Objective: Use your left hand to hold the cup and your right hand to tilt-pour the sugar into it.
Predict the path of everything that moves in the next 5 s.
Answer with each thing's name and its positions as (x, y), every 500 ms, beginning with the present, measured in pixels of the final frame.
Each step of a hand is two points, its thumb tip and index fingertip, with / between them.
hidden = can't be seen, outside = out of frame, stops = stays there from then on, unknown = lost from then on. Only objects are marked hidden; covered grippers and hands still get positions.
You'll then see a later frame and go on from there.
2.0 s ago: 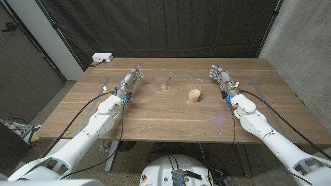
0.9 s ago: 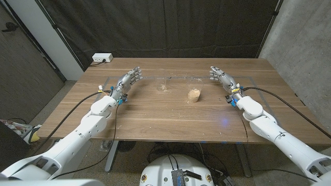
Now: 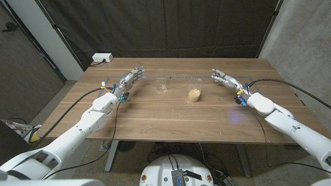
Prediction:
left robot hand: (141, 70)/(142, 67) (142, 71)/(143, 67) (142, 71)/(143, 67) (142, 71)/(143, 67) (141, 71)/(142, 68) (138, 72)/(140, 68) (136, 73)/(137, 70) stops
right robot hand: (212, 76)/(213, 69) (210, 86)/(212, 74) (210, 94)/(211, 79) (209, 99)/(209, 82) (205, 100)/(204, 84) (199, 100)/(201, 85) (195, 98)/(198, 85) (191, 97)/(196, 84) (189, 95)/(193, 83) (187, 93)/(192, 82) (188, 91)/(194, 82)

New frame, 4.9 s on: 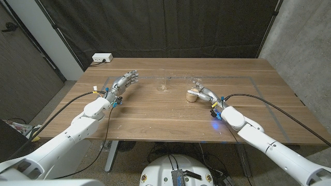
clear plastic cup with sugar: (193, 90) (194, 89) (193, 85) (193, 87) (195, 88) (198, 83) (201, 79) stops
left robot hand: (134, 74)/(136, 71) (134, 74)/(136, 70) (134, 73)/(136, 70) (135, 74)/(136, 70) (135, 75)/(137, 71) (135, 75)/(137, 72) (136, 76)/(136, 72) (140, 79)/(135, 73) (144, 84)/(135, 72) (148, 86)/(136, 71) (152, 85)/(141, 71)
right robot hand: (188, 91)/(193, 82) (189, 91)/(195, 82) (188, 86)/(194, 77) (189, 88)/(194, 78) (189, 89)/(194, 79) (193, 84)/(198, 74) (195, 79)/(200, 71) (195, 78)/(200, 69) stops

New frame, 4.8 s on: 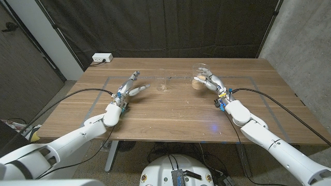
clear plastic cup with sugar: (199, 76) (201, 76) (202, 76) (203, 76) (204, 76) (205, 76) (206, 77) (207, 77) (208, 78) (204, 78) (202, 78)
left robot hand: (150, 86)/(139, 71) (155, 85)/(145, 71) (160, 83)/(151, 70) (163, 83)/(155, 71) (166, 82)/(159, 73) (167, 80)/(161, 73) (169, 79)/(163, 74) (171, 81)/(166, 75) (173, 83)/(169, 76) (172, 82)/(166, 73) (170, 81)/(163, 73)
right robot hand: (194, 78)/(199, 68) (195, 78)/(200, 68) (197, 78)/(201, 68) (197, 78)/(202, 68) (198, 78)/(202, 68) (199, 78)/(203, 68) (200, 78)/(205, 69) (202, 79)/(206, 70) (202, 79)/(206, 70) (199, 79)/(202, 70) (197, 78)/(200, 70)

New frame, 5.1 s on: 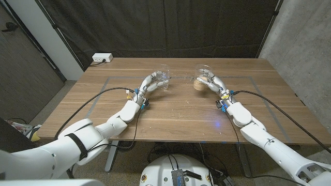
clear plastic cup with sugar: (202, 78) (205, 71) (206, 61) (202, 53) (193, 50) (185, 50) (182, 54) (179, 58) (178, 61) (177, 62) (176, 63)
right robot hand: (197, 78)/(200, 70) (200, 73)/(203, 63) (201, 64)/(203, 54) (198, 57)/(199, 46) (189, 56)/(190, 43) (183, 56)/(182, 43) (179, 61)/(179, 47) (177, 65)/(176, 50) (175, 68)/(174, 53) (174, 68)/(173, 54) (173, 69)/(171, 55)

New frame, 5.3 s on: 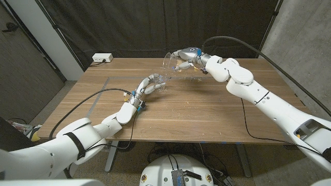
clear plastic cup with sugar: (175, 64) (175, 64) (174, 65) (173, 65) (172, 64) (170, 63) (169, 62) (169, 60) (168, 60) (168, 62) (167, 63)
right robot hand: (173, 70)/(171, 55) (172, 70)/(170, 56) (171, 70)/(169, 56) (170, 70)/(168, 56) (169, 70)/(166, 56) (168, 70)/(164, 56) (167, 69)/(163, 55) (167, 67)/(162, 54) (167, 66)/(162, 53) (167, 68)/(161, 55) (167, 69)/(160, 57)

